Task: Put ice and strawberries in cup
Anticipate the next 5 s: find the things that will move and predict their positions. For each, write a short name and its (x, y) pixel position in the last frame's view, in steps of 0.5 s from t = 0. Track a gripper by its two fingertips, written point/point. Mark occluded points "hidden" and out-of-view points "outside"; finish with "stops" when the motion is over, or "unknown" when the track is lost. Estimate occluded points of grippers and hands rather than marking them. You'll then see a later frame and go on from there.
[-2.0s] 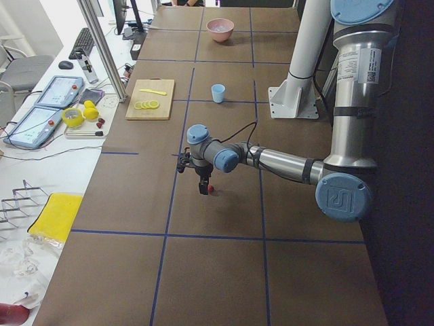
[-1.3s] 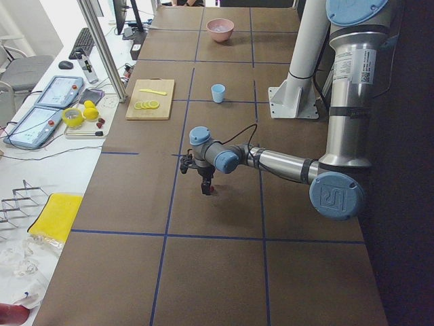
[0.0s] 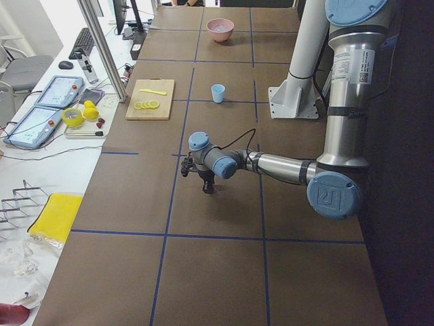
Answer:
robot's left gripper: (211, 194)/(213, 184) (212, 191)/(213, 185) (208, 171)/(209, 165) (210, 126)/(210, 121) (217, 94)/(217, 89) (220, 86)/(219, 82) (219, 86)/(219, 81) (217, 88)/(217, 81) (213, 88)/(212, 80) (203, 106)/(203, 95) (194, 153)/(197, 141)

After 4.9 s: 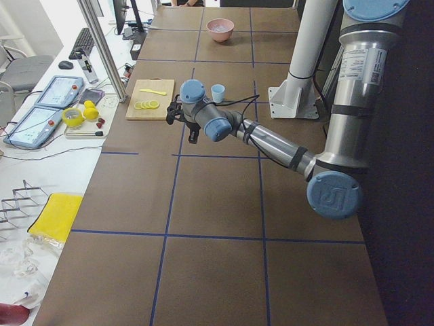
robot's left gripper: (195, 142)/(198, 130) (191, 187)/(197, 174) (201, 222)/(206, 202) (210, 234)/(214, 209) (213, 234)/(217, 208) (213, 235)/(217, 210) (215, 238)/(219, 213) stops
robot's right gripper: (215, 3)/outside (216, 3)/outside (216, 4)/outside (218, 4)/outside (219, 5)/outside (224, 7)/(223, 1) (226, 8)/(225, 2) stops

